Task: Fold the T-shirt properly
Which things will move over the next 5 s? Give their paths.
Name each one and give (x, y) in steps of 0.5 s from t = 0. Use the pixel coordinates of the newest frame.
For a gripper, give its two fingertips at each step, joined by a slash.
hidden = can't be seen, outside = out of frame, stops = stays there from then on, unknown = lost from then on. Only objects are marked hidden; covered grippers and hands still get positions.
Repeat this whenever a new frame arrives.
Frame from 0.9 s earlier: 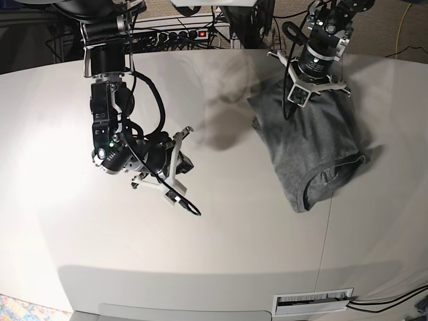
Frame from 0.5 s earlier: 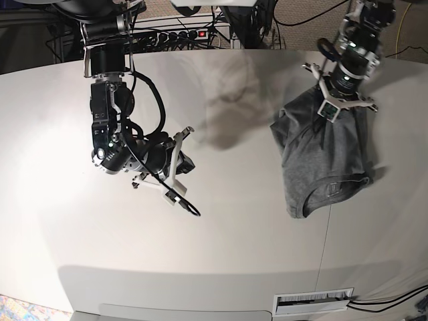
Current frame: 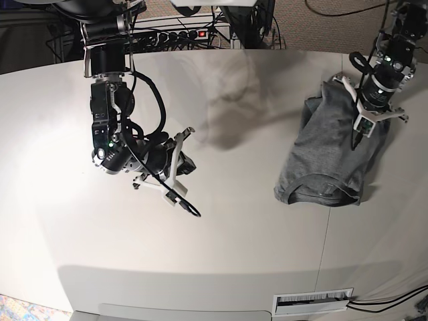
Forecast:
grey T-shirt: (333, 146) (335, 148) (335, 148) (336, 149) (350, 157) (356, 160) stops
robot's left gripper: (355, 128)/(354, 127) (320, 142)/(319, 142) (298, 156)/(297, 156) (296, 176)/(295, 176) (319, 196)/(318, 196) (301, 211)/(300, 211) (320, 148)/(319, 147) (356, 78)/(355, 78) (350, 2)/(349, 2) outside outside
robot's right gripper: (188, 161)/(187, 161) (195, 160)/(195, 160) (196, 158)/(195, 158) (195, 156)/(194, 157) (195, 156)/(194, 157) (193, 153)/(193, 153) (150, 113)/(150, 113) (122, 51)/(121, 51) outside outside outside

